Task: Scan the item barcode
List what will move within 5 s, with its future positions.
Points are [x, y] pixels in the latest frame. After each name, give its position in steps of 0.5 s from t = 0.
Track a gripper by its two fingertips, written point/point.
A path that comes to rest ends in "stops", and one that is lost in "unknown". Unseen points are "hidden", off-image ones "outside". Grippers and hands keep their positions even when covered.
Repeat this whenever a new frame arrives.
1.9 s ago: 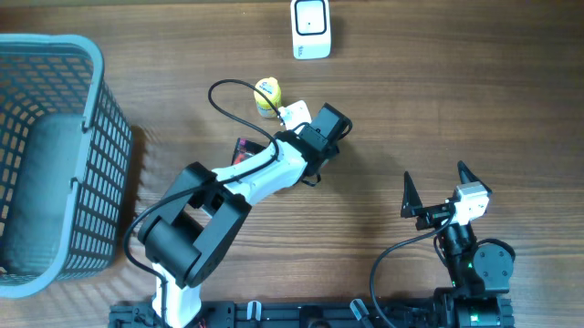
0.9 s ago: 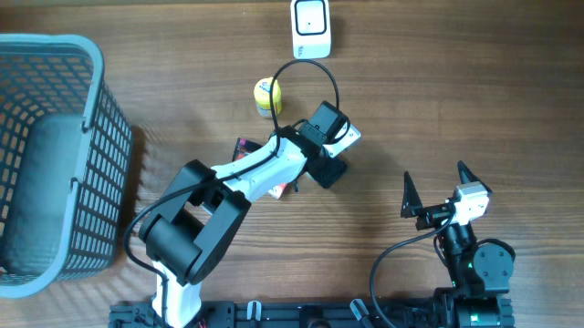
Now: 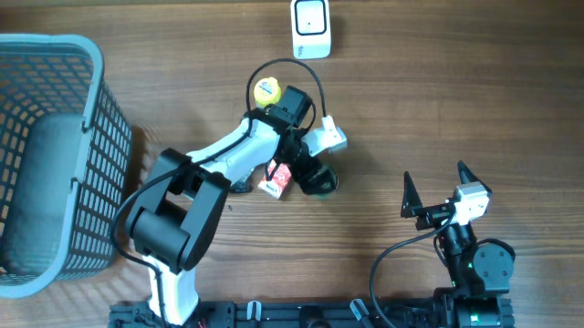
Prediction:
green tin can: [320, 181] [320, 181] [320, 181] [320, 177] [319, 171] [318, 164] [318, 163] [318, 163] [318, 163] [318, 163] [308, 168]
robot's left gripper: [316, 157]/[333, 187] [209, 98]/[262, 77] [124, 125]/[183, 96] [88, 170]/[147, 137] [87, 175]/[147, 143] [86, 177]/[147, 145] [86, 177]/[147, 145] [86, 180]/[146, 147] stops
robot's right gripper: [407, 172]/[457, 162] [412, 167]/[460, 158] [377, 110]/[413, 100] [305, 162]/[331, 129] [306, 192]/[328, 161] [303, 165]/[335, 143] [310, 164]/[335, 137] [276, 148]/[319, 144] [302, 143]/[331, 172] [310, 145]/[335, 167] [306, 152]/[326, 174]

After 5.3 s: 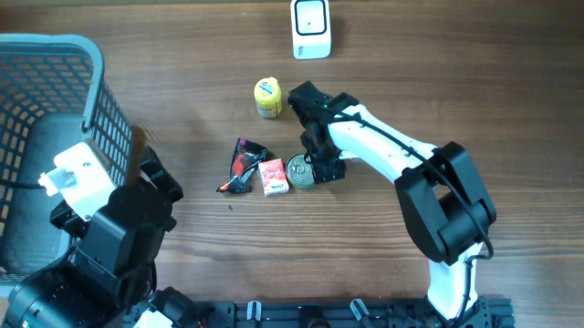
green tin can: [302, 170] [302, 170] [302, 170] [302, 170] [300, 160] [310, 157] [313, 155] [316, 157] [319, 165] [318, 178] [317, 167]
robot's left gripper: [88, 184]/[148, 152] [88, 185]/[148, 153] [91, 185]/[150, 154] [90, 187]/[150, 156] [91, 187]/[151, 156] [94, 187]/[153, 157] [95, 187]/[154, 157] stops
robot's right gripper: [315, 154]/[323, 180] [347, 108]/[374, 138] [313, 173]/[322, 140] [304, 191]/[316, 157] [296, 173]/[312, 150] [292, 156]/[324, 163] [295, 156]/[329, 145] [293, 158]/[333, 153] [302, 160]/[332, 162] [307, 189]/[338, 198] [288, 167]/[315, 177]

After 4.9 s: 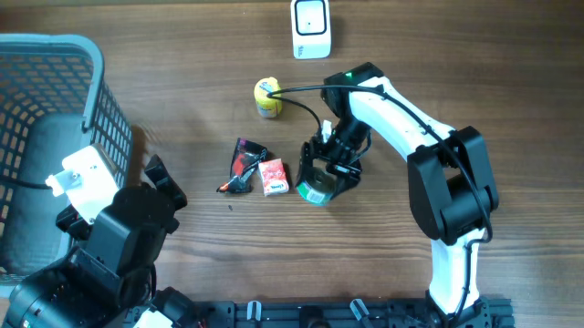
green tin can: [317, 187] [320, 89] hidden [300, 6] [302, 9] [303, 10] hidden hidden hidden [558, 158] hidden
robot's left gripper: [96, 191]/[155, 161] [96, 192]/[154, 161] [92, 196]/[148, 162] [88, 196]/[145, 161] [86, 200]/[144, 165] [85, 202]/[143, 168] [85, 202]/[143, 168] [114, 193]/[168, 162] [192, 162]/[241, 141] [191, 150]/[241, 128] [101, 211]/[155, 182]
robot's right gripper: [297, 184]/[327, 195] [306, 87]/[332, 90] [312, 2]/outside [290, 9]/outside [289, 18]/[317, 6] [289, 19]/[317, 7] outside [450, 58]/[488, 62] [530, 134]/[556, 154] [554, 124]/outside [354, 127]/[396, 117]

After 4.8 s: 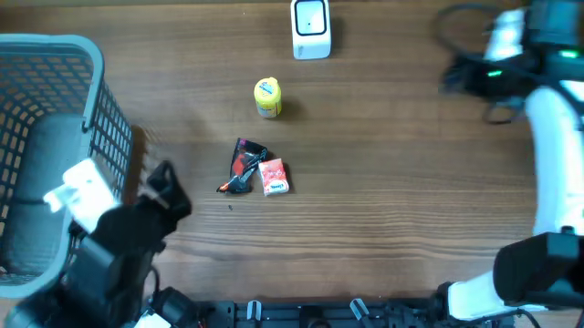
small red and white pack: [274, 177] [274, 177] [274, 175] [276, 169] [280, 167] [286, 166] [283, 165] [283, 165] [285, 166] hidden hidden
robot's left gripper: [116, 190]/[169, 161] [100, 214]/[155, 186] [105, 217]/[159, 190] [106, 219]/[161, 193] [106, 220]/[161, 193] [106, 220]/[160, 193] [107, 220]/[162, 194] stops
robot's right gripper: [443, 77]/[490, 89] [308, 130]/[351, 146] [263, 172]/[288, 206] [269, 158]/[298, 187] [267, 165]/[305, 152] [271, 169]/[300, 138] [261, 146]/[301, 157] [273, 164]/[300, 168] [278, 174]/[288, 148] [287, 168]/[302, 129] [247, 137]/[284, 166]

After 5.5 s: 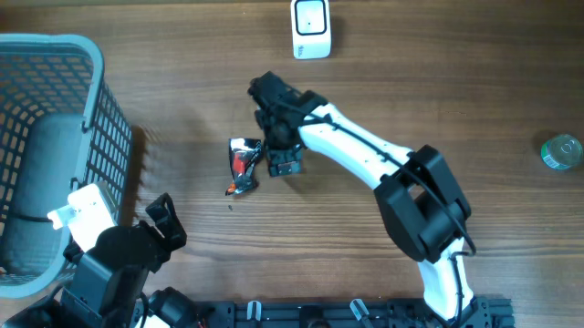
small red and white pack: [285, 163] [282, 152] [280, 149] [285, 153] [295, 149] [291, 140] [351, 83] hidden hidden [307, 17] [311, 53]
robot's left gripper: [111, 224]/[166, 199] [111, 224]/[166, 199] [111, 225]/[166, 199] [110, 225]/[165, 200] [110, 226]/[165, 200] [109, 230]/[165, 206] [109, 230]/[165, 206] [108, 230]/[164, 205] [100, 229]/[156, 203] stops
robot's right gripper: [264, 129]/[274, 169] [290, 124]/[299, 163] [281, 129]/[295, 157] [270, 146]/[288, 167] [288, 132]/[302, 159] [285, 124]/[296, 147] [344, 69]/[359, 80] outside [297, 4]/outside [296, 15]/[324, 7] [302, 20]/[331, 13]

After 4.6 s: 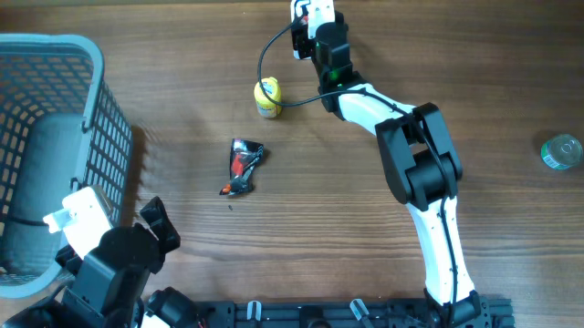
small red and white pack: [307, 17] [312, 62] [313, 86] [310, 91] [310, 91] hidden hidden [542, 115] [537, 126] [543, 120] [547, 116]
robot's left gripper: [100, 229]/[157, 203] [98, 232]/[155, 206] [99, 232]/[156, 206] [99, 232]/[156, 205] [100, 232]/[157, 206] [100, 232]/[157, 206] [100, 232]/[157, 206] [102, 229]/[158, 202] [104, 223]/[160, 197] [112, 222]/[168, 196] [196, 178]/[240, 183]
robot's right gripper: [296, 16]/[324, 8] [305, 17]/[334, 10] [470, 9]/[503, 17] [350, 54]/[386, 83] [299, 82]/[332, 58] [289, 106]/[316, 80] [308, 97]/[318, 91] [506, 90]/[526, 94] [528, 102]/[564, 130] [359, 99]/[404, 115] [420, 95]/[463, 119]

